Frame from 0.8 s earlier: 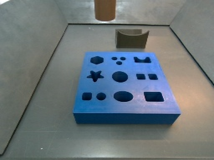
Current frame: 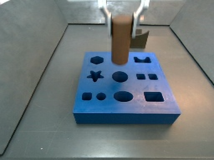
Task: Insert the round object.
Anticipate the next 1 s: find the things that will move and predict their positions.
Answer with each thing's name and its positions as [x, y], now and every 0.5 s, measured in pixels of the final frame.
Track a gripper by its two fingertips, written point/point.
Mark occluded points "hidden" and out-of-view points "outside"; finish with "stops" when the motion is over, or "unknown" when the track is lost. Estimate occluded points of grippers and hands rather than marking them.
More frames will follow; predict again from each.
brown cylinder: [121, 40] [118, 56] [121, 61]
robot gripper: [110, 36]/[133, 37] [107, 52]/[130, 52] [110, 58]/[132, 58]

